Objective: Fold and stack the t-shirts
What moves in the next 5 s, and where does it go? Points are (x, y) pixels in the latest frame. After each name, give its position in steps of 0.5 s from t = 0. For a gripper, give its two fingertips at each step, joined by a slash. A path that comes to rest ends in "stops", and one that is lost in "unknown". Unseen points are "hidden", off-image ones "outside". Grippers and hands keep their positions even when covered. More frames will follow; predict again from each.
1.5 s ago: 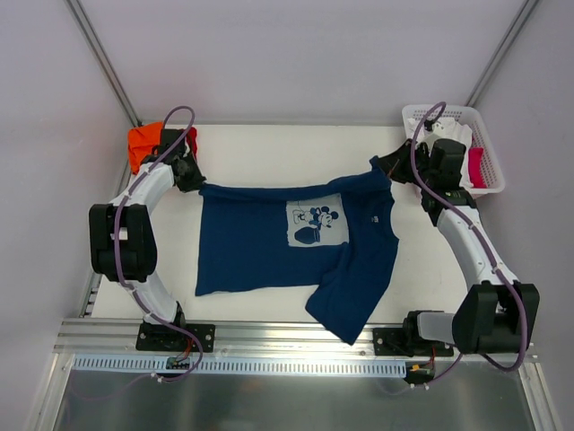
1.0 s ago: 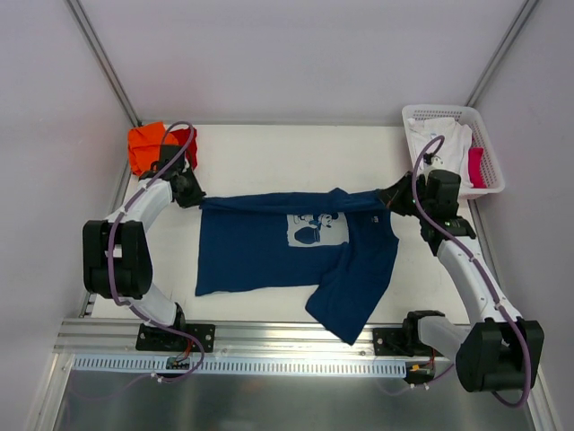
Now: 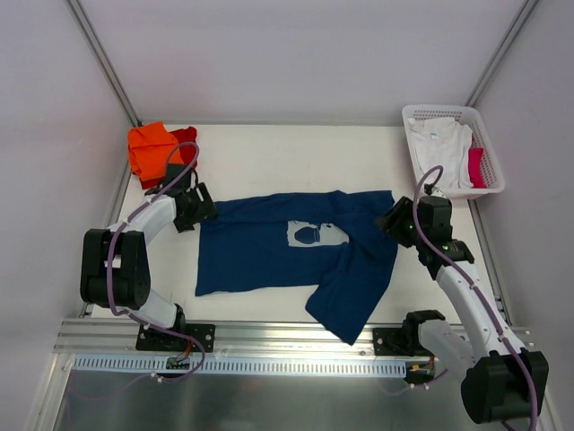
robot's left gripper: (194, 227)/(215, 217) (191, 212)/(216, 200) (199, 210)/(224, 198) stops
robot's right gripper: (376, 221)/(388, 228) (372, 217)/(376, 219) (352, 198)/(352, 198) (347, 203)/(347, 203) (343, 218)/(343, 218) (350, 205)/(350, 205) (356, 210)/(356, 210) (354, 222)/(354, 222) (343, 228)/(343, 228) (338, 234)/(338, 234) (340, 233)/(340, 233)

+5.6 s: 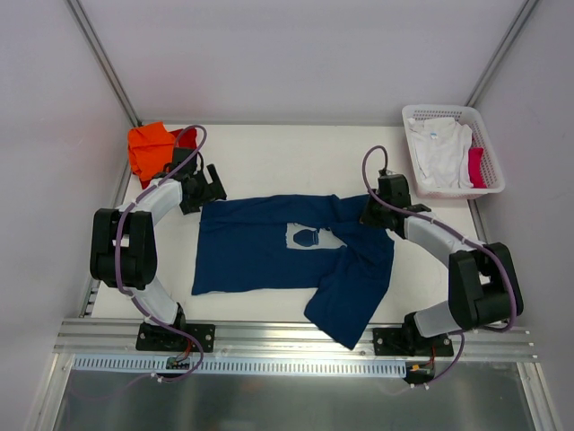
robot's right gripper: (358, 219)/(358, 219) (355, 223)/(355, 223) (354, 227)/(354, 227) (346, 236)/(347, 236) (356, 215)/(365, 218) (354, 223)/(362, 226) (356, 227)/(356, 227) (356, 231)/(356, 231) (350, 244)/(350, 244) (342, 255)/(342, 255) (342, 253)/(351, 253)

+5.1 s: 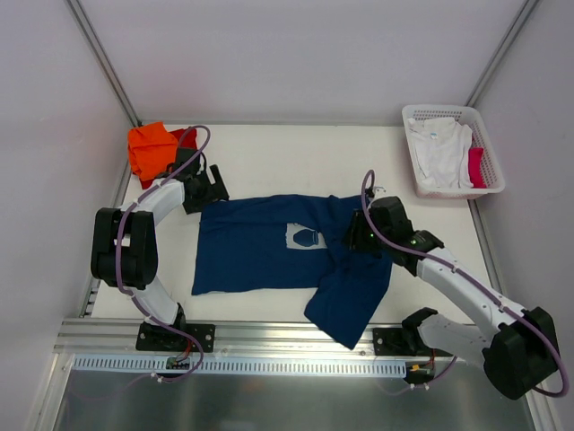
navy blue printed t-shirt: (300, 254) (300, 254) (300, 254) (300, 254) (300, 253) (299, 253) (298, 250) (296, 245) (294, 241) stops
robot's left gripper: (203, 208)/(227, 198) (204, 207)/(227, 197) (208, 203)/(231, 194) (213, 213)/(235, 203) (214, 211)/(236, 201) (214, 207)/(236, 197) (211, 205)/(233, 194) (208, 195)/(229, 183) (209, 186)/(230, 174) stops
robot's right gripper: (343, 240)/(351, 240) (351, 215)/(351, 215) (353, 201)/(353, 201) (353, 202)/(353, 202) (354, 203)/(354, 203) (356, 201)/(356, 201) (358, 199)/(358, 199) (362, 193)/(362, 193) (361, 179)/(361, 179) (365, 188)/(365, 188) (357, 206)/(357, 206)

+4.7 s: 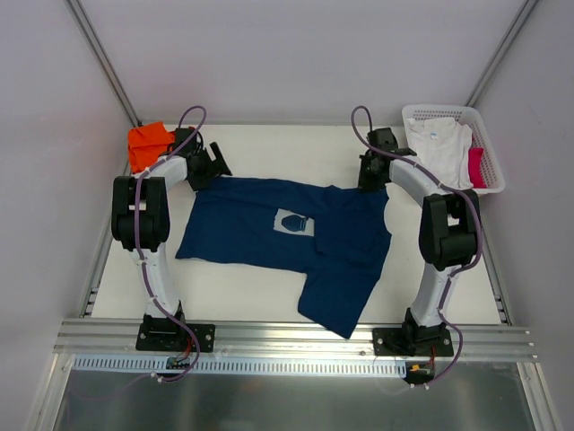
navy blue printed t-shirt: (293, 240) (293, 239) (297, 231) (303, 223) (306, 218) stops
robot's left gripper: (210, 185)/(230, 174) (210, 185)/(230, 174) (210, 185)/(230, 173) (208, 178)/(228, 166) (207, 175)/(226, 162) (201, 169)/(224, 155) (197, 187)/(221, 173) (196, 208)/(221, 194) (192, 227)/(217, 213) (194, 250)/(218, 236) (192, 260)/(214, 244)
robot's right gripper: (362, 192)/(362, 192) (356, 205)/(356, 205) (356, 194)/(356, 194) (361, 183)/(361, 183) (362, 177)/(362, 177) (363, 169)/(370, 170) (368, 193)/(376, 194) (369, 231)/(380, 232) (368, 251)/(379, 252) stops

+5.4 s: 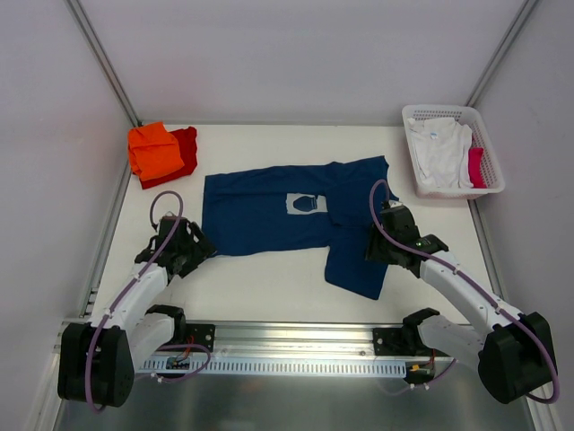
navy blue printed t-shirt: (306, 218) (306, 218) (306, 218) (306, 218) (306, 218) (306, 218) (306, 218) (305, 216) (304, 214) (303, 210) (301, 201)
robot's left gripper: (196, 264)/(214, 250) (197, 261)/(208, 252) (202, 254)/(203, 253) (203, 253)/(204, 253) (203, 253)/(204, 252) (203, 252)/(204, 252) (203, 252)/(203, 252) (203, 252)/(203, 252) (203, 249)/(203, 249) (200, 228)/(201, 228) (193, 214)/(194, 213)
robot's right gripper: (365, 254)/(377, 255) (365, 253)/(377, 255) (367, 261)/(379, 263) (368, 271)/(382, 274) (370, 287)/(382, 291) (372, 297)/(383, 301) (368, 296)/(380, 300) (371, 293)/(373, 294) (369, 281)/(369, 281) (371, 247)/(371, 247) (381, 213)/(381, 213)

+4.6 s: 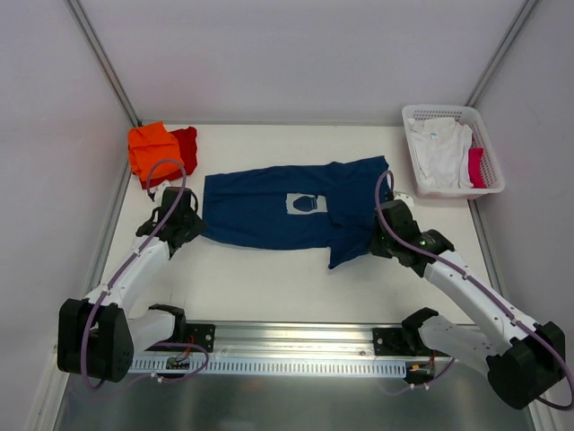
navy blue printed t-shirt: (303, 209) (300, 200) (299, 193) (300, 190) (300, 188) stops
robot's left gripper: (200, 226)/(201, 226) (192, 213)/(193, 213) (187, 206)/(187, 205) (189, 202)/(189, 201) (193, 189)/(194, 188) (192, 183)/(193, 182) (187, 186)/(205, 172) (186, 190)/(208, 173) stops
robot's right gripper: (372, 245)/(372, 245) (381, 211)/(381, 211) (386, 174)/(386, 174) (382, 145)/(382, 145) (378, 141)/(378, 141) (377, 138)/(377, 138) (374, 145)/(374, 145) (372, 154)/(372, 154) (368, 168)/(368, 168) (362, 190)/(367, 191) (344, 165)/(351, 166)

